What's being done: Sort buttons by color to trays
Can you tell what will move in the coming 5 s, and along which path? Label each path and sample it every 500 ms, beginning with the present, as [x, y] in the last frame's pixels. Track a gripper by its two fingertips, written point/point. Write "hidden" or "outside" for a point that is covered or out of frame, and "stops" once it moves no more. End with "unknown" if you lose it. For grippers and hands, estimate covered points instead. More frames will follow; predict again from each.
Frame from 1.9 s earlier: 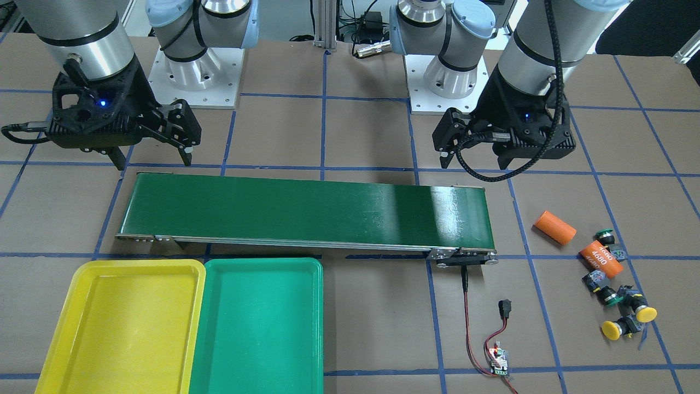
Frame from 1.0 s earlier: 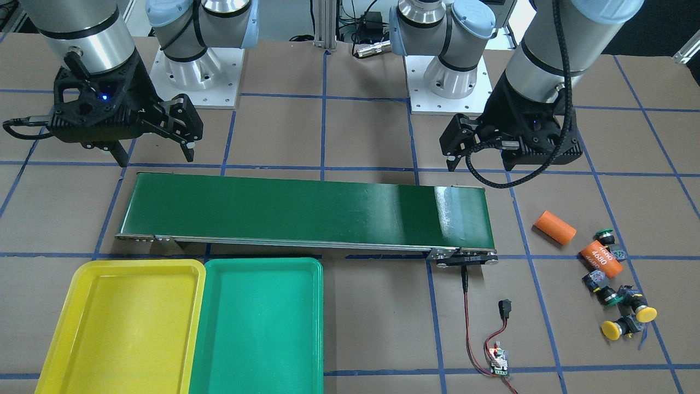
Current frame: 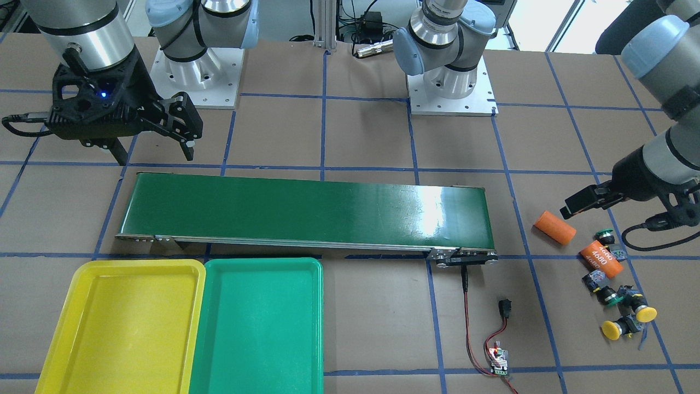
plain orange cylinder: [555, 228] [555, 228] [553, 227] [540, 220] [527, 213] [511, 207] [462, 212] [449, 212] [441, 213] [435, 214] [428, 214]
robot's left gripper: [597, 208]/[562, 217] [594, 235]/[564, 246] [574, 229]/[546, 240] [566, 225]/[543, 236] [561, 221]/[548, 229] [512, 206]/[502, 219] [464, 209]/[458, 226] [453, 208]/[446, 225] [454, 202]/[444, 225] [499, 187]/[478, 215] [581, 200]/[556, 220]

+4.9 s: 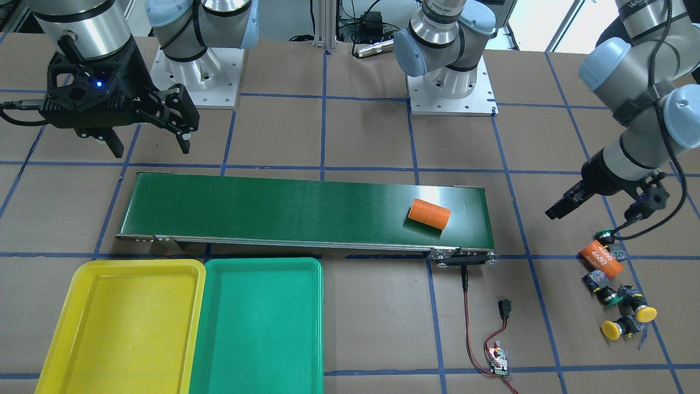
plain orange cylinder: [429, 214] [421, 214] [413, 214] [405, 213] [397, 212] [388, 212] [380, 212] [372, 211] [364, 211] [357, 210] [349, 209]
orange cylinder marked 4680: [602, 258] [602, 258] [602, 258] [601, 259] [599, 259] [598, 257] [595, 251] [590, 236] [545, 226] [495, 217] [451, 209]
robot's left gripper: [571, 196]/[547, 217] [621, 236]/[592, 253] [626, 251]/[596, 265] [617, 252]/[589, 266] [606, 255]/[582, 266] [599, 254]/[584, 262] [595, 249]/[580, 256] [591, 233]/[577, 243] [545, 208]/[533, 224] [467, 201]/[459, 221] [450, 198]/[443, 218]

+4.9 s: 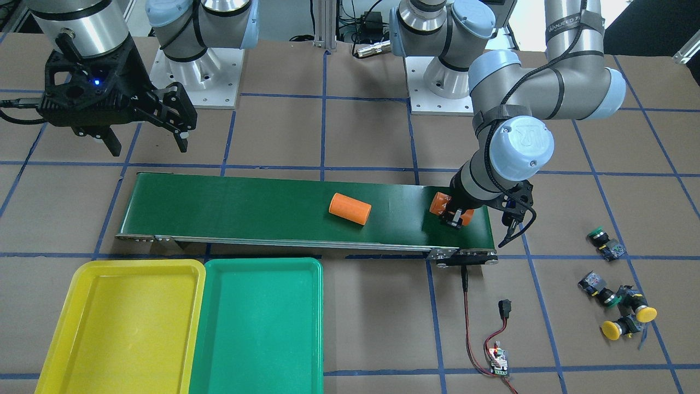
plain orange cylinder: [350, 209] [342, 209] [333, 208] [325, 208] [317, 207] [309, 207] [301, 206] [293, 206] [285, 206] [278, 205] [271, 205]
orange cylinder marked 4680: [452, 209] [443, 210] [435, 211] [427, 210] [420, 206] [413, 204] [403, 211] [395, 213] [387, 213] [380, 211] [373, 210]
robot's left gripper: [450, 198]/[443, 218] [455, 194]/[445, 225] [522, 188]/[505, 221] [608, 201]/[589, 227] [631, 210]/[608, 231] [634, 220]/[609, 237] [630, 225]/[605, 241] [630, 222]/[604, 238] [618, 226]/[595, 242] [610, 231]/[589, 247] [605, 236]/[597, 243]
robot's right gripper: [183, 149]/[122, 152] [183, 149]/[121, 152] [182, 148]/[121, 151] [185, 143]/[124, 146] [192, 129]/[133, 133] [207, 126]/[149, 131] [247, 110]/[192, 121] [258, 101]/[208, 120] [240, 99]/[198, 127] [193, 108]/[158, 144] [141, 112]/[112, 153]

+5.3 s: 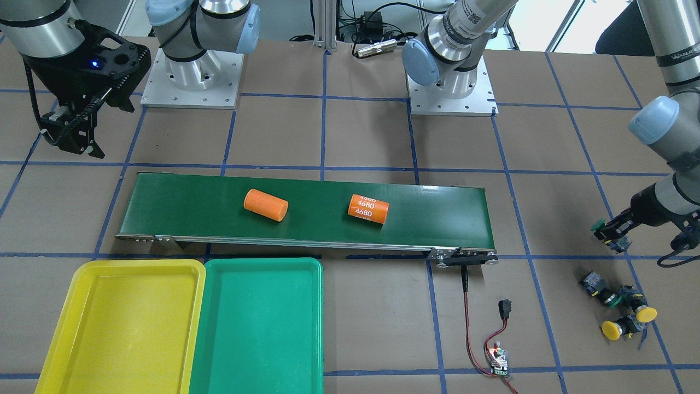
plain orange cylinder: [266, 205] [258, 204] [250, 204] [242, 204] [234, 204] [227, 203] [220, 202] [213, 202] [206, 202] [199, 202] [192, 201]
orange cylinder marked 4680: [369, 209] [361, 209] [353, 209] [345, 209] [338, 209] [330, 209] [323, 208] [316, 208] [308, 208] [301, 207] [293, 207]
green push button: [610, 235] [563, 223] [515, 219] [466, 216] [450, 218] [444, 217] [438, 216] [432, 216] [424, 215] [417, 215] [409, 214]
robot's left gripper: [602, 231]/[594, 237] [556, 218]/[550, 228] [472, 212]/[469, 224] [443, 209]/[439, 222] [445, 210]/[441, 224] [472, 196]/[460, 230] [547, 203]/[530, 233] [597, 228]/[573, 248] [617, 251]/[589, 262] [614, 260]/[590, 278] [600, 269]/[581, 292]
robot's right gripper: [129, 112]/[100, 154] [139, 117]/[115, 159] [167, 144]/[152, 187] [202, 155]/[194, 194] [195, 167]/[187, 202] [188, 169]/[180, 204] [188, 171]/[180, 206] [194, 172]/[186, 207] stops

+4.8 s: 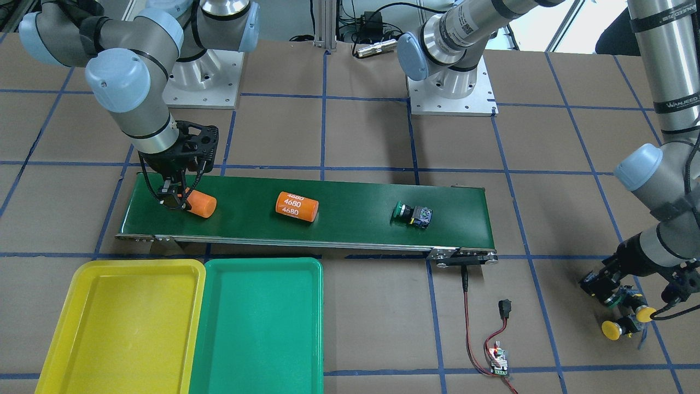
plain orange cylinder: [195, 201] [187, 201] [180, 200] [170, 199] [160, 199] [151, 198] [143, 197] [133, 196] [119, 192] [105, 189] [98, 185]
orange cylinder marked 4680: [296, 207] [289, 206] [282, 206] [274, 205] [266, 205] [257, 204] [249, 204] [240, 203] [233, 203] [225, 203] [217, 202]
green push button: [412, 214] [405, 214] [397, 214] [390, 214] [382, 214] [375, 213] [367, 213] [359, 212] [351, 212] [343, 211] [335, 211]
green push button: [598, 289] [598, 289] [595, 287] [553, 261] [511, 236] [479, 218] [464, 215] [453, 214] [447, 214] [440, 214] [433, 214]
robot's left gripper: [604, 266]/[584, 289] [600, 271]/[582, 295] [591, 279]/[583, 289] [571, 252]/[565, 265] [505, 214]/[499, 229] [462, 206]/[458, 222] [451, 204]/[447, 220] [444, 203]/[440, 219] [440, 202]/[436, 218] [452, 194]/[442, 226] [526, 198]/[507, 227]

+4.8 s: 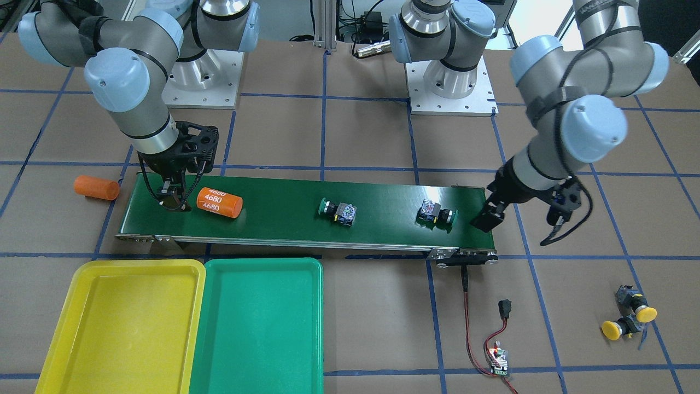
orange cylinder marked 4680: [220, 202] [212, 202] [205, 201] [197, 201] [190, 201] [182, 200] [173, 200] [164, 199] [156, 199] [149, 199] [141, 198]
green push button: [338, 211] [330, 211] [322, 211] [314, 210] [307, 210] [299, 209] [292, 209] [285, 209] [277, 209] [269, 208] [261, 208]
green push button: [436, 214] [429, 214] [422, 214] [414, 214] [407, 214] [400, 213] [393, 213] [386, 212] [379, 212] [371, 212] [364, 211]
yellow push button: [637, 304] [637, 304] [637, 304] [637, 304] [637, 304] [636, 303] [634, 291] [631, 278] [578, 256] [517, 233] [457, 210]
robot's left gripper: [486, 192]/[470, 224] [586, 216]/[562, 237] [656, 263]/[621, 270] [665, 286]/[626, 283] [658, 304]/[619, 295] [642, 308]/[612, 301] [633, 301]/[620, 298] [626, 283]/[614, 282] [585, 240]/[576, 246] [506, 208]/[501, 219] [447, 202]/[443, 214]

